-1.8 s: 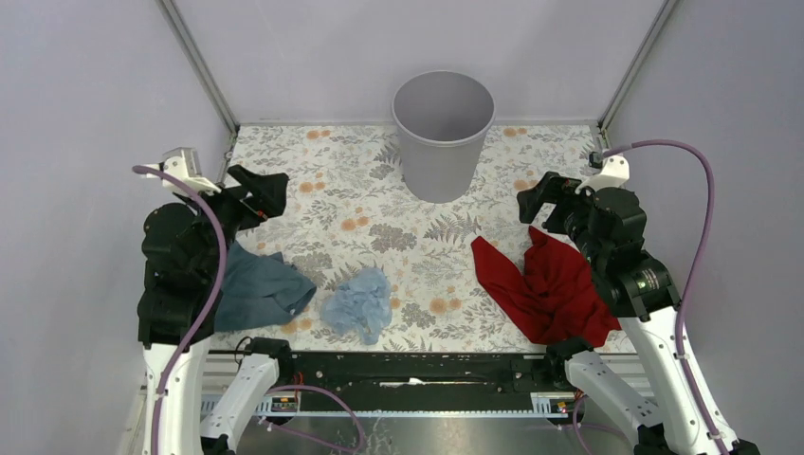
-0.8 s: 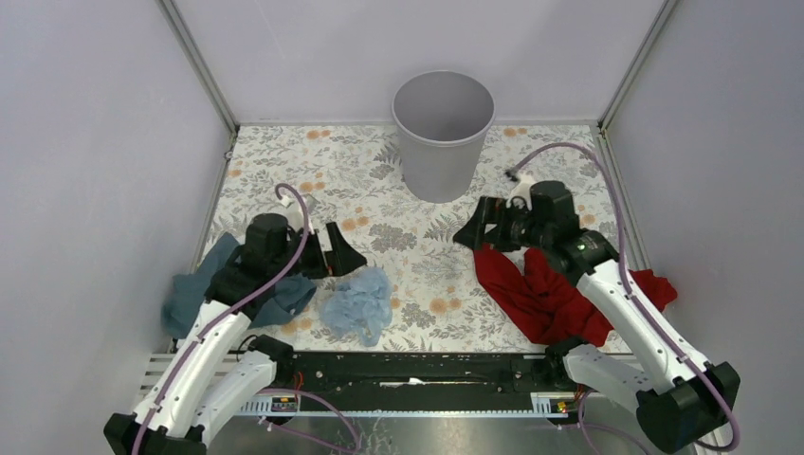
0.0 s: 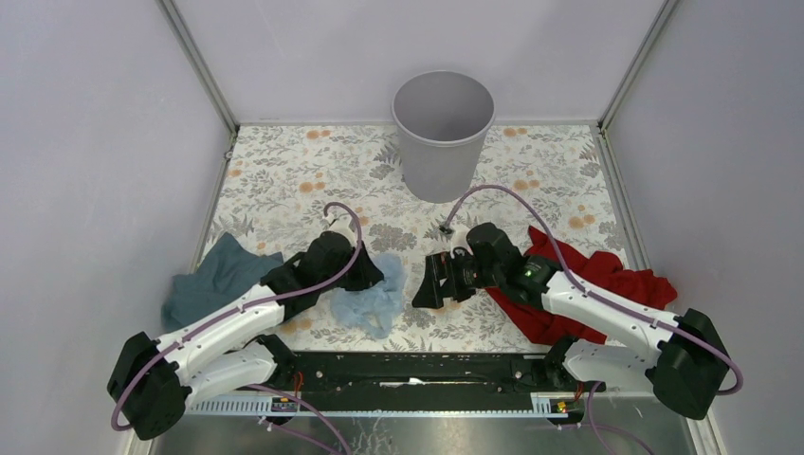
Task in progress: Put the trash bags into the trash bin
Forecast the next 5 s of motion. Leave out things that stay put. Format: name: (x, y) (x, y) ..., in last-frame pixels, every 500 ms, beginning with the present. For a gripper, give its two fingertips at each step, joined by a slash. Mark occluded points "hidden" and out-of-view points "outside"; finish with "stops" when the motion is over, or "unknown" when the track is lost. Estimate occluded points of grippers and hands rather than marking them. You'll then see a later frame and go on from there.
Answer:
light blue plastic bag: (369, 295) (386, 272) (391, 270) (398, 270) (404, 267) (413, 265) (412, 258) (404, 244) (407, 241) (401, 239) (387, 239)
robot's left gripper: (379, 275)/(382, 275) (386, 252)/(386, 252) (387, 249)/(387, 249) (355, 242)/(357, 241) (344, 243)/(345, 242) (352, 258)/(377, 248) (367, 249)/(384, 253) (399, 263)/(424, 278) (375, 241)/(411, 258) (386, 240)/(394, 242) (356, 244)/(356, 244)
robot's right gripper: (413, 303)/(436, 295) (403, 315)/(419, 306) (401, 305)/(404, 304) (441, 297)/(441, 297) (464, 288)/(464, 288) (465, 272)/(466, 271) (433, 258)/(433, 258) (411, 241)/(411, 241) (407, 236)/(407, 236) (406, 233)/(412, 236) (419, 252)/(451, 245)

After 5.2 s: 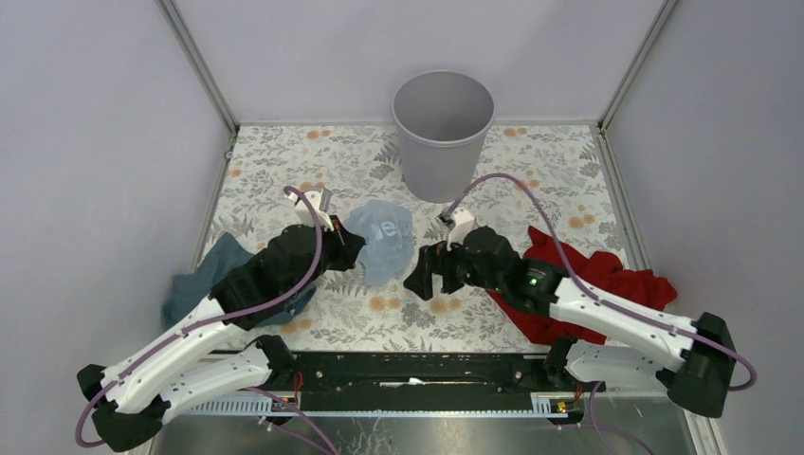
light blue plastic bag: (382, 239) (394, 239) (393, 247) (389, 246) (398, 255) (409, 263) (398, 251) (392, 239) (407, 218) (413, 219) (414, 220)
robot's left gripper: (364, 239)/(364, 239) (386, 243)/(386, 243) (367, 232)/(367, 232) (320, 232)/(320, 232) (378, 223)/(378, 223) (398, 225)/(398, 225) (394, 215)/(394, 215) (398, 201)/(398, 201) (338, 218)/(344, 217) (365, 245)/(394, 238) (386, 232)/(410, 225)
robot's right gripper: (405, 283)/(432, 269) (399, 277)/(421, 270) (431, 263)/(431, 263) (450, 256)/(450, 256) (442, 257)/(455, 259) (442, 274)/(468, 267) (425, 263)/(442, 269) (416, 259)/(416, 260) (449, 227)/(449, 227) (453, 240)/(453, 240) (454, 236)/(454, 236)

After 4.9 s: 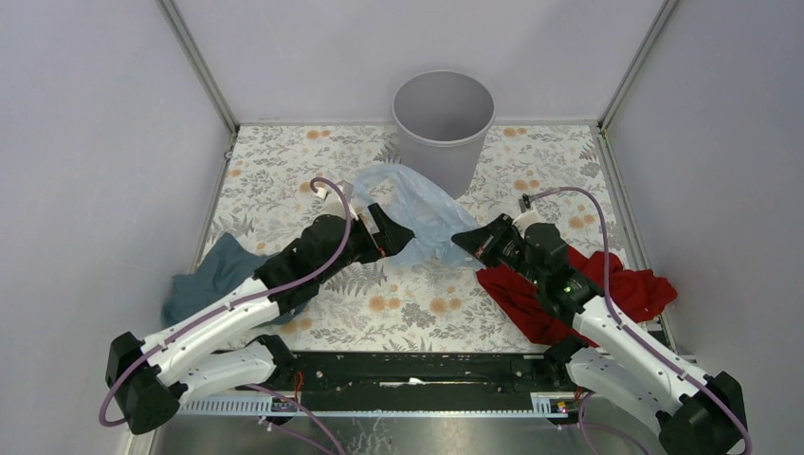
light blue plastic bag: (416, 216) (411, 230) (411, 237) (416, 237) (420, 233) (431, 239) (436, 245) (437, 229) (406, 233) (393, 234) (393, 234)
robot's left gripper: (384, 239)/(412, 231) (383, 251)/(386, 250) (363, 271)/(363, 271) (356, 252)/(362, 249) (356, 260)/(376, 259) (398, 241)/(428, 254) (413, 247)/(443, 263) (422, 236)/(422, 236) (387, 216)/(387, 216) (387, 219)/(387, 219) (384, 213)/(384, 213)
robot's right gripper: (454, 237)/(454, 237) (455, 235)/(455, 235) (453, 219)/(453, 219) (444, 227)/(444, 227) (439, 213)/(439, 213) (438, 223)/(438, 223) (436, 227)/(436, 227) (435, 230)/(439, 239) (444, 264)/(461, 262) (441, 236)/(452, 245) (451, 229)/(451, 229)

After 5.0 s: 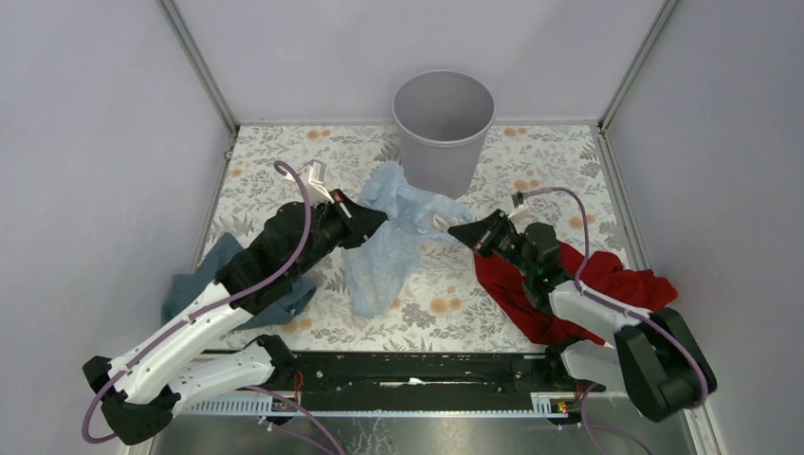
light blue plastic bag: (393, 234) (378, 214) (409, 239) (480, 232) (454, 258) (431, 265) (426, 256) stops
robot's left gripper: (384, 213)/(384, 213) (317, 176)/(317, 176) (348, 227)/(358, 217) (339, 223)/(360, 214) (337, 235)/(358, 230) (345, 262)/(366, 251) (354, 278)/(378, 268) (374, 272)/(376, 272) (359, 250)/(359, 250) (359, 250)/(359, 250) (373, 272)/(373, 272)
robot's right gripper: (450, 228)/(450, 228) (463, 256)/(463, 256) (476, 234)/(476, 234) (477, 168)/(477, 168) (375, 252)/(380, 249) (390, 273)/(411, 262) (440, 282)/(469, 268) (443, 301)/(477, 287) (433, 299)/(465, 287) (443, 289)/(474, 283) (471, 271)/(471, 271)

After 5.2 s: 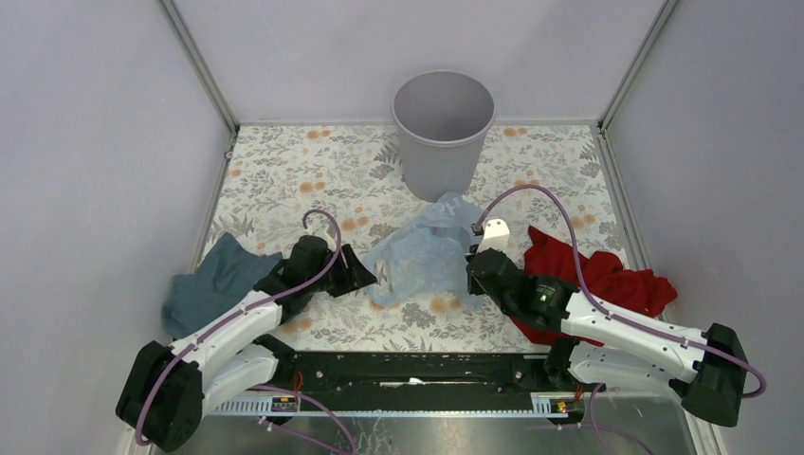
light blue plastic bag: (427, 253) (427, 253) (428, 253) (416, 253) (370, 223) (314, 160) (316, 138) (289, 112) (299, 119) (311, 126) (299, 173)
robot's left gripper: (361, 284)/(376, 278) (354, 283)/(381, 273) (369, 271)/(380, 267) (368, 270)/(368, 270) (320, 243)/(320, 243) (266, 139)/(266, 139) (287, 220)/(287, 220) (249, 167)/(249, 167) (267, 130)/(267, 130) (271, 221)/(271, 221) (229, 162)/(229, 162)
robot's right gripper: (468, 267)/(468, 267) (464, 272)/(464, 272) (451, 283)/(482, 277) (474, 292)/(475, 292) (401, 236)/(401, 236) (350, 169)/(350, 169) (371, 230)/(371, 230) (368, 154)/(368, 154) (331, 181)/(331, 181) (358, 212)/(358, 212) (363, 184)/(363, 184)

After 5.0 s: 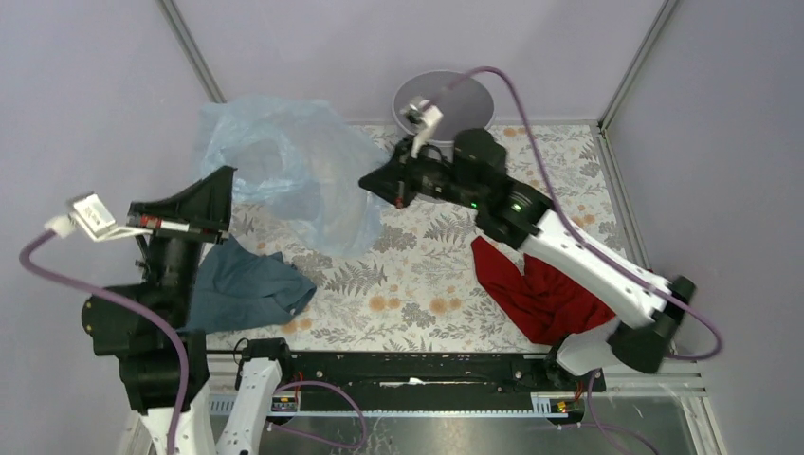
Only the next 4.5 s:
light blue plastic bag: (298, 170) (315, 223) (335, 220) (381, 236) (404, 241) (406, 244) (413, 246) (421, 235) (496, 244) (510, 245)
robot's left gripper: (232, 159)/(232, 159) (282, 179)/(282, 179) (287, 174)/(287, 174) (351, 192)/(351, 192) (402, 207)/(402, 207) (419, 215)/(419, 215) (425, 216)/(426, 216) (361, 186)/(397, 183) (383, 139)/(422, 131) (400, 136)/(429, 129)
robot's right gripper: (359, 182)/(359, 181) (368, 231)/(368, 231) (394, 227)/(394, 227) (403, 229)/(403, 228) (405, 250)/(419, 242) (383, 257)/(419, 245) (408, 242)/(413, 241) (465, 229)/(465, 229) (520, 225)/(520, 225) (529, 231)/(529, 231)

